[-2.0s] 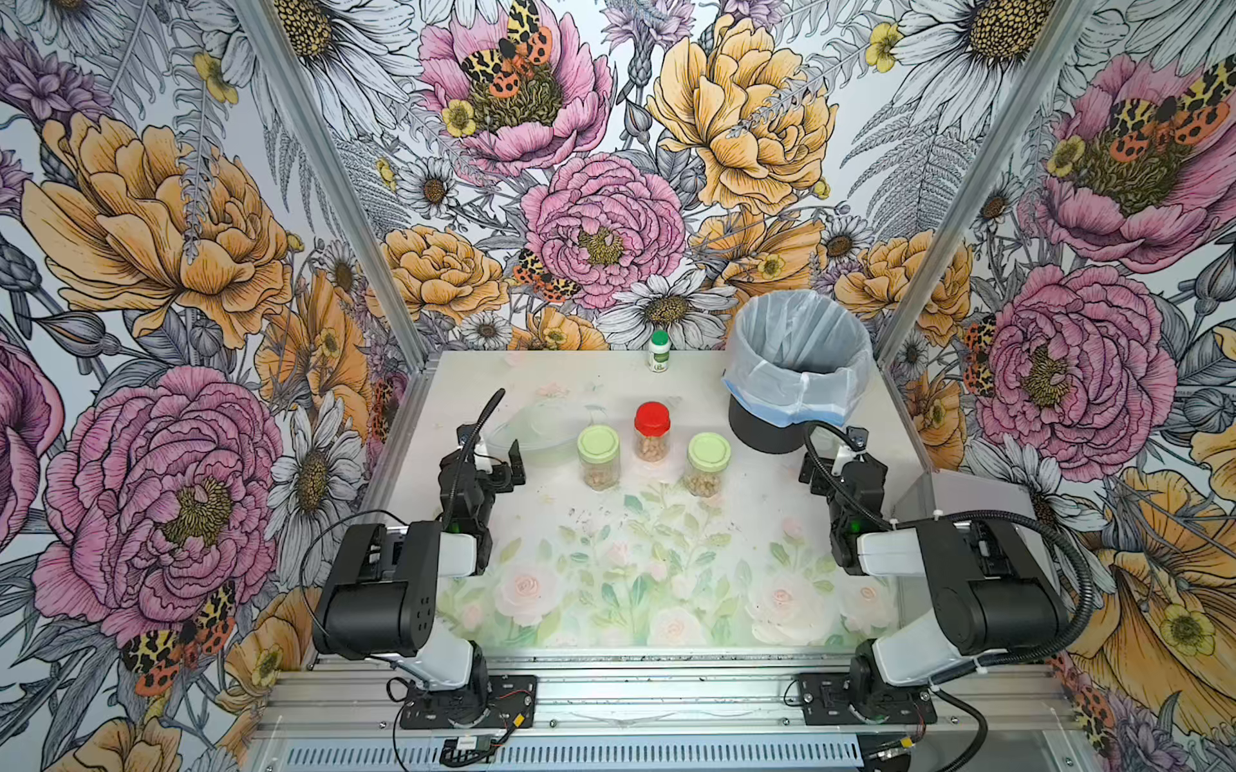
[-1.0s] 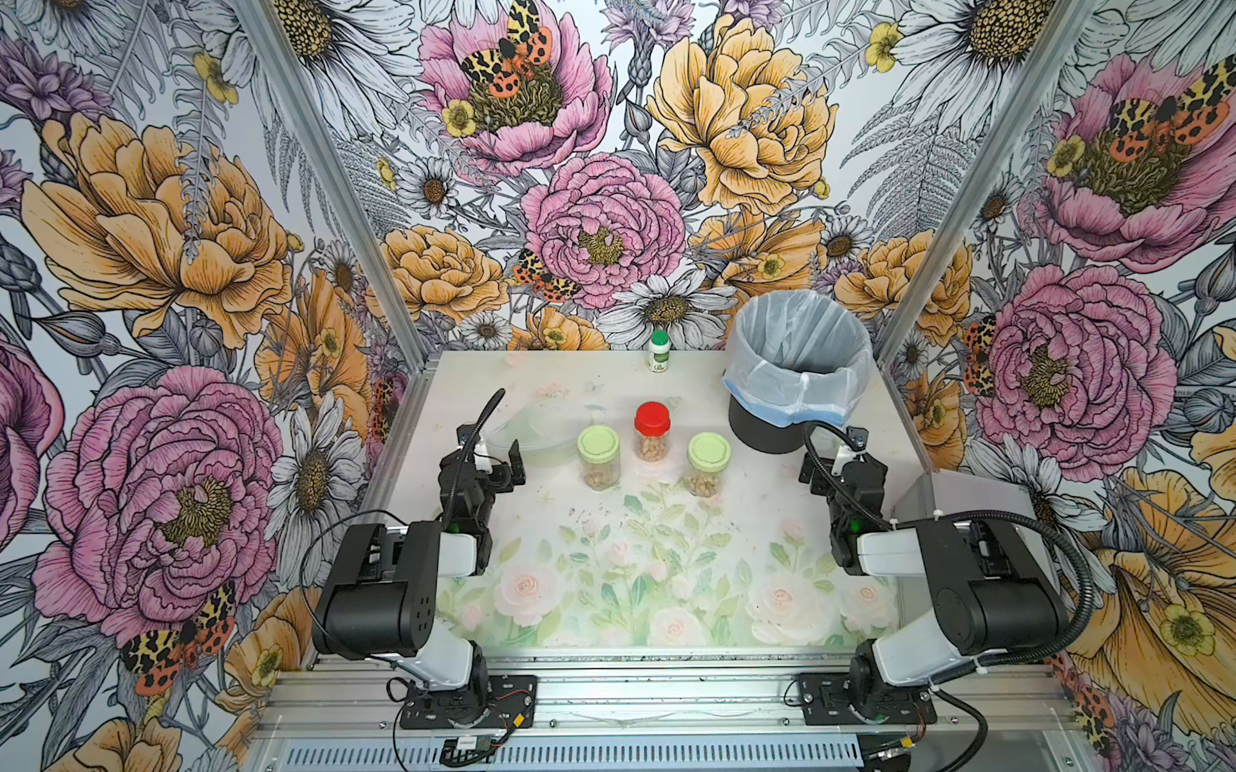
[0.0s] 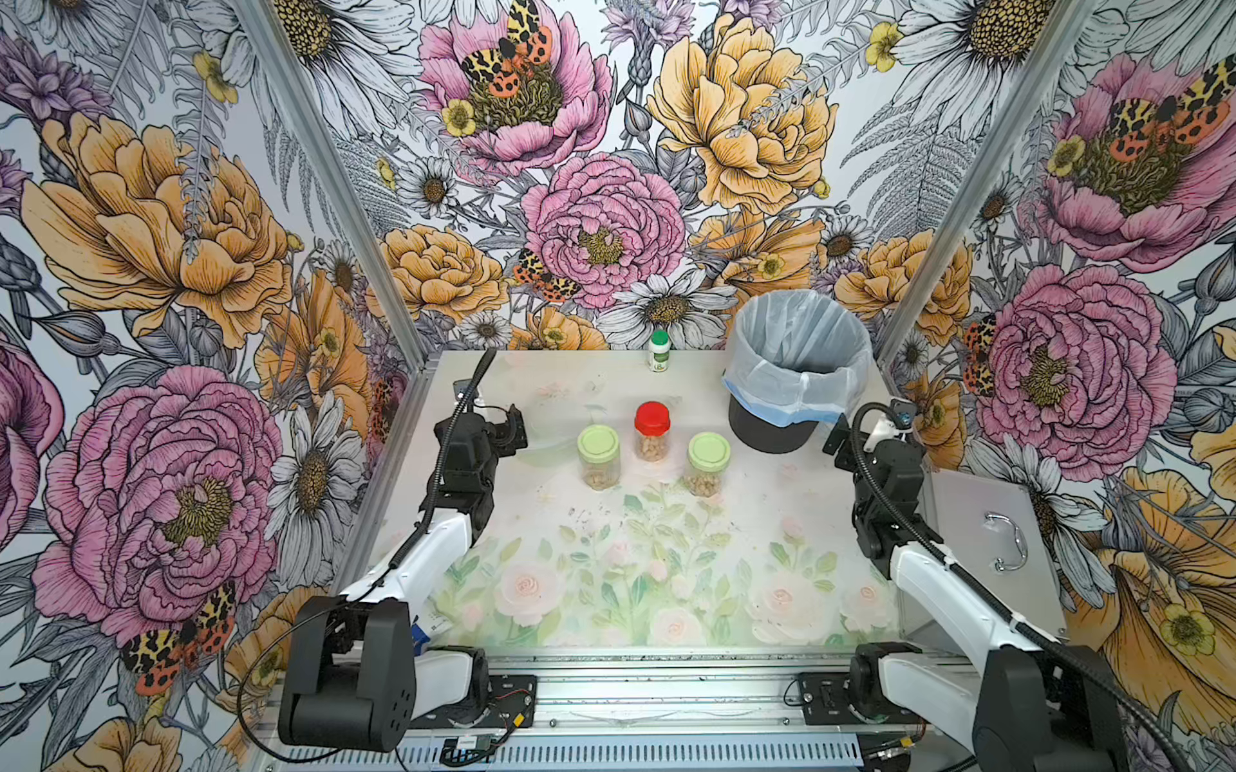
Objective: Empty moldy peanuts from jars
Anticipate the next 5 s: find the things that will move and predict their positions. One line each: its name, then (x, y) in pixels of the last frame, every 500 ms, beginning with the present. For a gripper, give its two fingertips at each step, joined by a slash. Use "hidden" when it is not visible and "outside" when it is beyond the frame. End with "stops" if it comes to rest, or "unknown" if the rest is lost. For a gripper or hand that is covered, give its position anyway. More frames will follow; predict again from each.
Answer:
black bin with plastic liner: (792, 371) (792, 371) (792, 371) (792, 371) (787, 371) (762, 369) (727, 360) (693, 357) (664, 357) (636, 356) (614, 360)
red-lidded peanut jar: (651, 430) (651, 430) (651, 430) (651, 430) (651, 430) (651, 430) (650, 431) (647, 434) (637, 443) (636, 448) (638, 453)
robot's left gripper: (462, 416)/(513, 409) (505, 376)/(556, 371) (539, 374)/(588, 371) (542, 376)/(591, 373) (543, 377)/(591, 374) (537, 386)/(585, 382) (525, 397)/(572, 392) (504, 408)/(551, 397) (503, 421)/(550, 409) (492, 419)/(538, 404) (490, 418)/(536, 402)
robot's right gripper: (842, 416)/(897, 433) (857, 351)/(903, 374) (866, 327)/(896, 350) (848, 342)/(871, 359) (844, 355)/(855, 362) (817, 346)/(821, 349) (779, 332)/(782, 335) (745, 333)/(749, 335) (710, 329)/(713, 330) (676, 329)/(680, 330) (653, 325)/(660, 326)

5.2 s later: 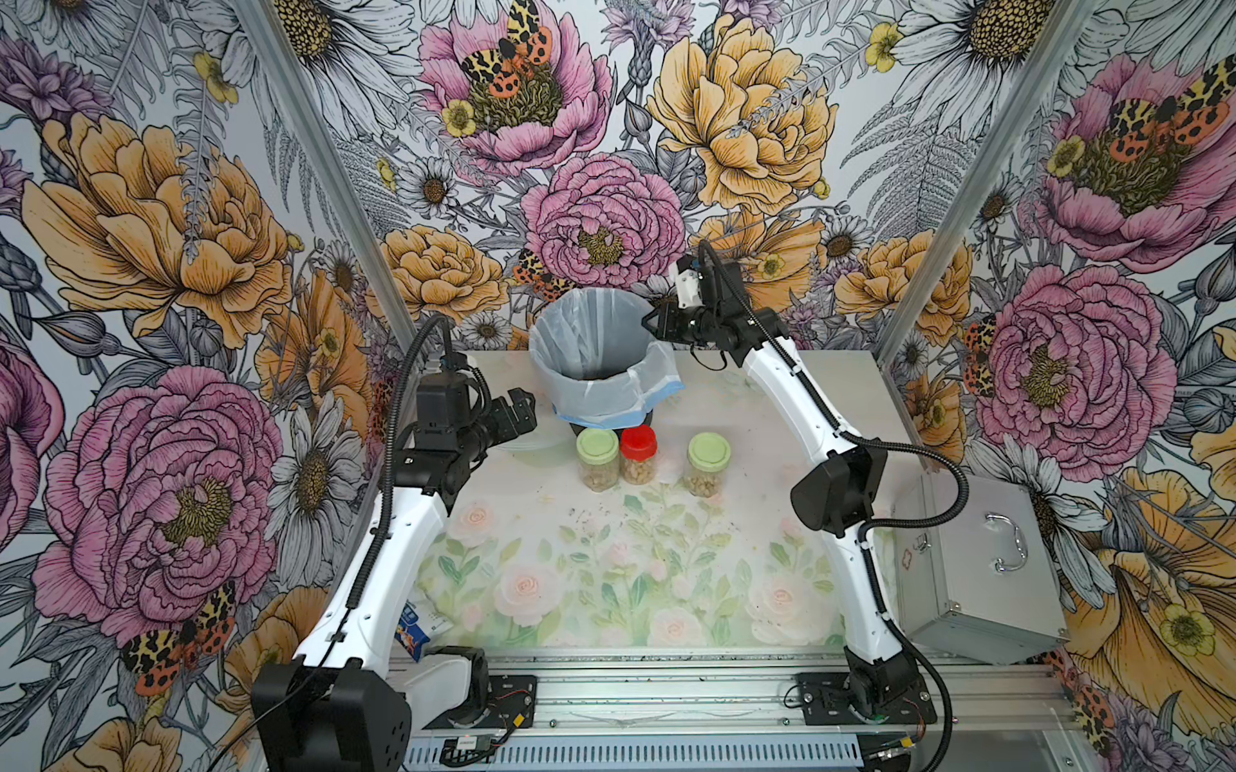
black bin with plastic liner: (605, 361) (610, 361) (614, 363) (614, 363) (613, 365) (605, 374) (579, 384) (544, 395) (509, 405) (494, 409) (494, 409)
robot's left gripper: (485, 416)/(532, 399) (489, 396)/(534, 378) (524, 367)/(566, 349) (535, 361)/(574, 347) (545, 364)/(568, 359) (539, 361)/(543, 360) (494, 363)/(498, 362) (433, 389)/(437, 388) (419, 403)/(439, 394) (401, 405)/(454, 383) (427, 378)/(489, 363)
robot's right gripper: (643, 320)/(654, 322) (630, 316)/(664, 320) (650, 307)/(691, 307) (718, 316)/(763, 318) (775, 366)/(809, 369) (782, 375)/(811, 377) (778, 378)/(806, 380) (771, 385)/(797, 386) (767, 388)/(793, 389) (757, 392)/(796, 393) (742, 396)/(787, 396)

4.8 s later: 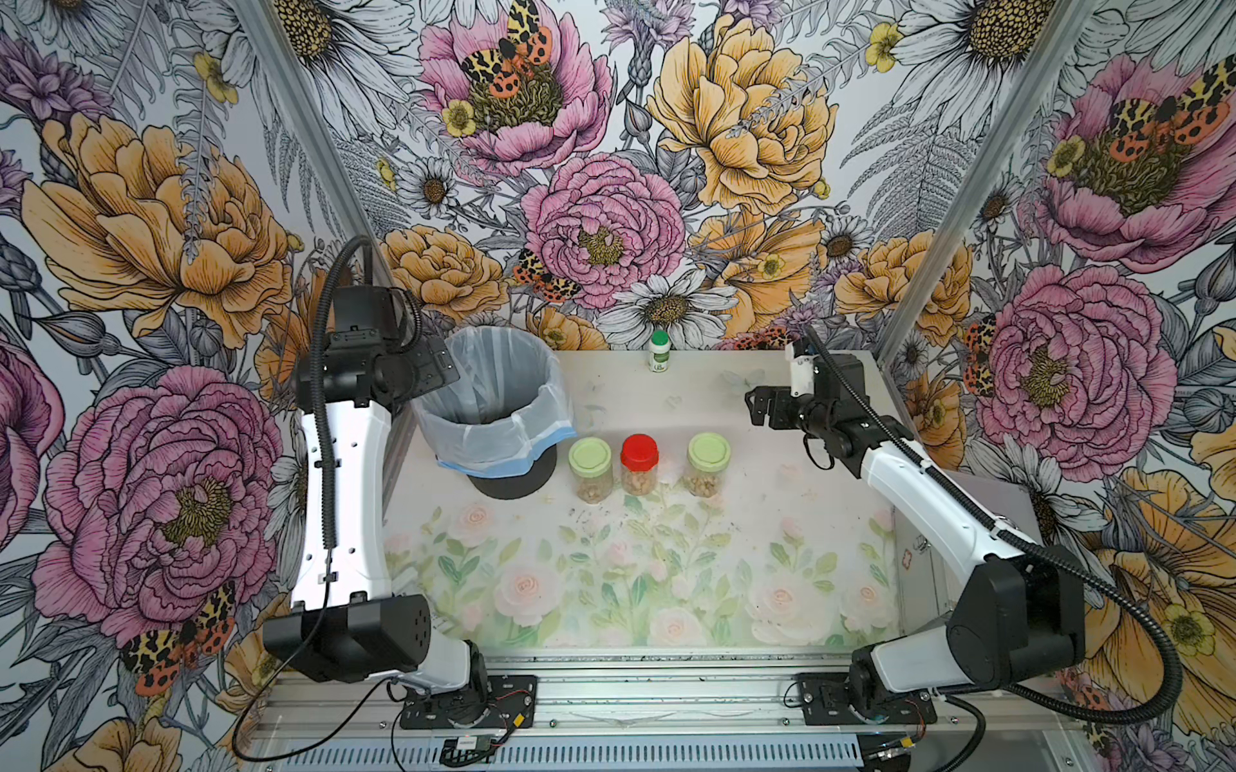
green-lidded peanut jar: (707, 463) (707, 463) (707, 463) (707, 463) (707, 463) (707, 463) (707, 463) (707, 463) (716, 460) (724, 433) (722, 425)
robot's left gripper: (387, 389)/(446, 366) (490, 388)/(552, 381) (557, 394)/(615, 400) (582, 411)/(639, 425) (581, 408)/(637, 423) (583, 412)/(637, 426) (588, 414)/(641, 431) (600, 426)/(649, 450) (636, 419)/(676, 455) (680, 415)/(709, 455) (690, 418)/(718, 456)
robot's right gripper: (746, 396)/(791, 396) (728, 417)/(775, 416) (722, 447)/(769, 450) (708, 464)/(757, 465) (691, 473)/(740, 469) (684, 469)/(732, 464) (683, 461)/(724, 459) (686, 454)/(723, 454) (701, 449)/(737, 455) (722, 414)/(755, 424) (715, 408)/(744, 418)

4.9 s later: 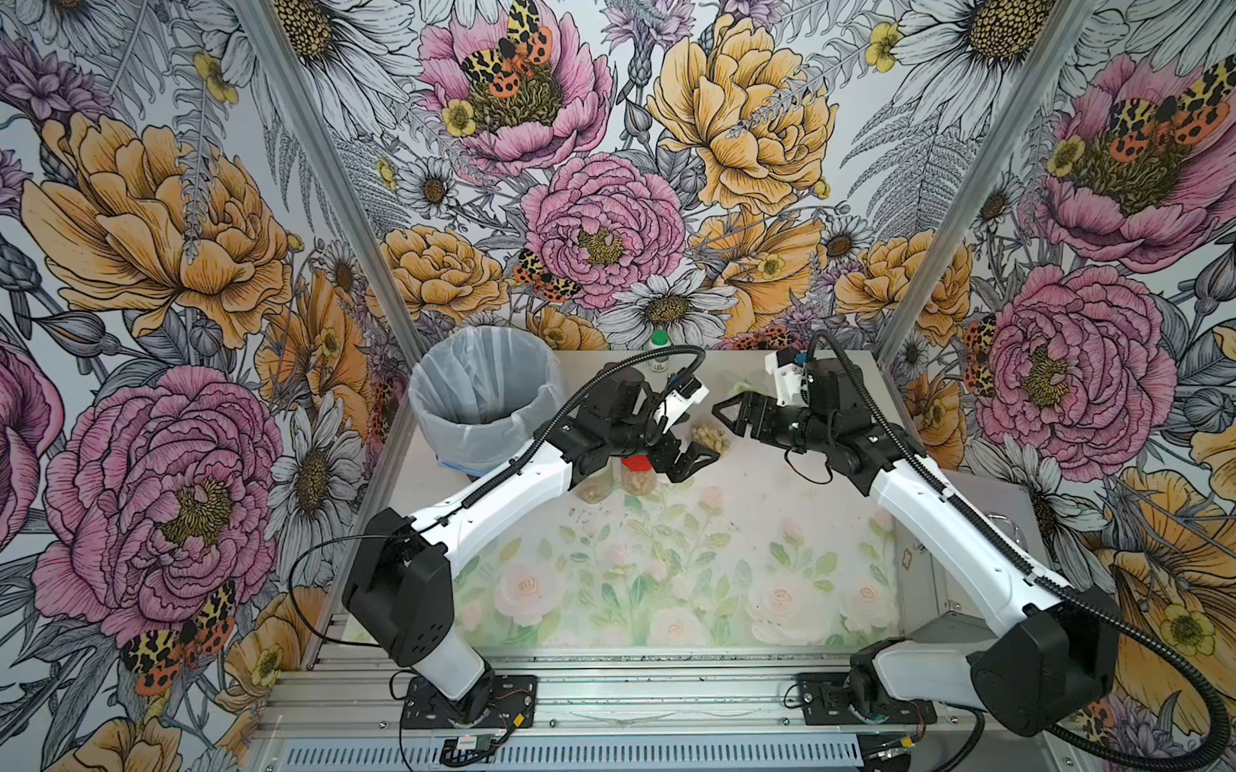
robot's right gripper: (715, 409)/(744, 419) (714, 409)/(741, 419) (713, 407)/(740, 418) (714, 404)/(741, 415) (715, 404)/(742, 415) (714, 403)/(742, 414) (724, 395)/(754, 408) (745, 377)/(772, 404) (742, 389)/(776, 417) (731, 399)/(770, 424) (730, 406)/(764, 424)

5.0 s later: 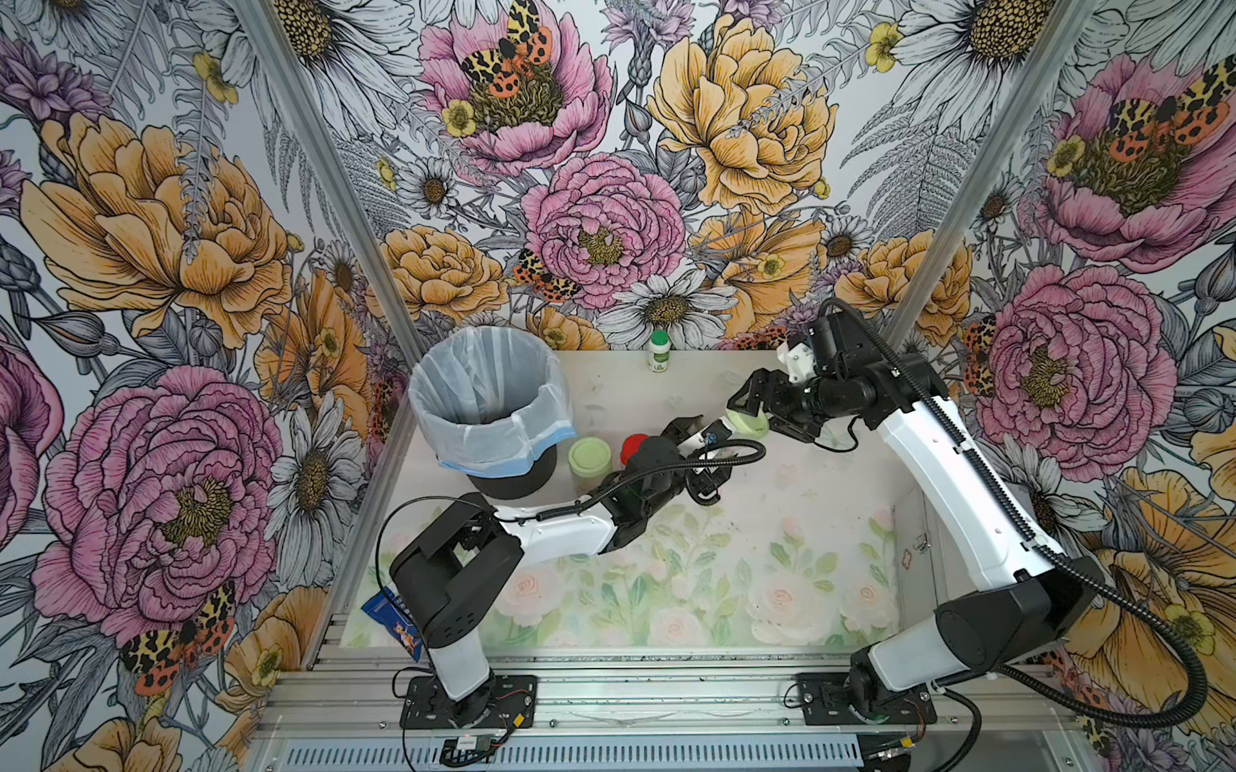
green-lidded peanut jar: (726, 436) (717, 430) (714, 429) (712, 427) (711, 423) (723, 433) (726, 433) (726, 432) (724, 432) (701, 434) (699, 442)
robot's left gripper: (704, 419)/(735, 453) (699, 418)/(728, 454) (700, 436)/(725, 473) (702, 431)/(726, 469) (701, 420)/(726, 459) (701, 421)/(728, 461) (702, 419)/(729, 459) (703, 417)/(730, 457) (703, 419)/(729, 459) (694, 432)/(717, 470) (697, 446)/(716, 485)
robot's right gripper: (730, 405)/(765, 424) (721, 403)/(753, 406) (716, 430)/(736, 410) (719, 438)/(743, 413) (744, 433)/(769, 404) (754, 383)/(787, 408) (740, 389)/(777, 419) (729, 396)/(768, 423) (722, 405)/(755, 424) (701, 420)/(727, 412) (704, 439)/(720, 417)

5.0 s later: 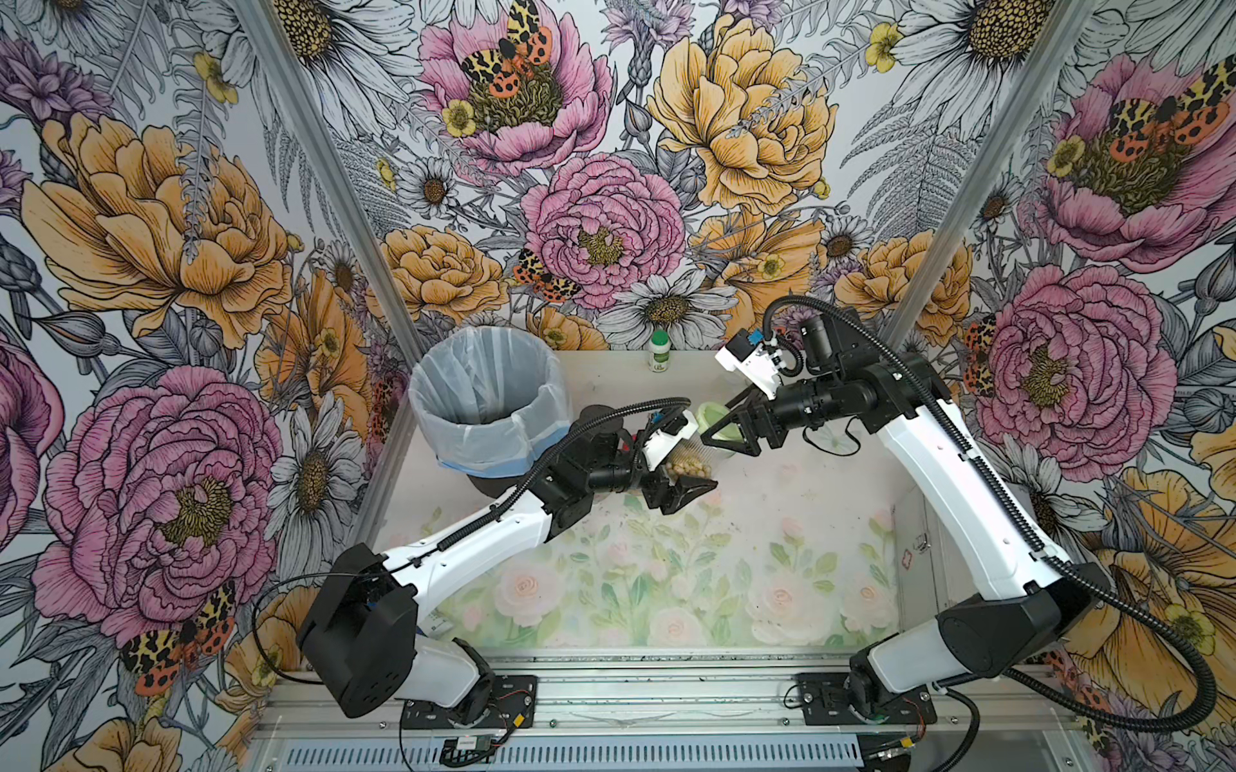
robot's left gripper: (697, 446)/(716, 485) (697, 447)/(716, 487) (698, 440)/(717, 482) (698, 438)/(716, 480) (687, 423)/(711, 464) (669, 410)/(697, 449) (678, 413)/(706, 454) (677, 413)/(704, 453) (676, 412)/(703, 452) (676, 414)/(702, 454) (675, 422)/(698, 463)
robot's right gripper: (704, 439)/(720, 417) (704, 443)/(720, 419) (702, 450)/(721, 421) (714, 456)/(736, 423) (741, 471)/(768, 443) (733, 394)/(765, 418) (716, 375)/(751, 403) (709, 381)/(746, 408) (696, 391)/(734, 414) (694, 398)/(728, 412) (687, 410)/(717, 408)

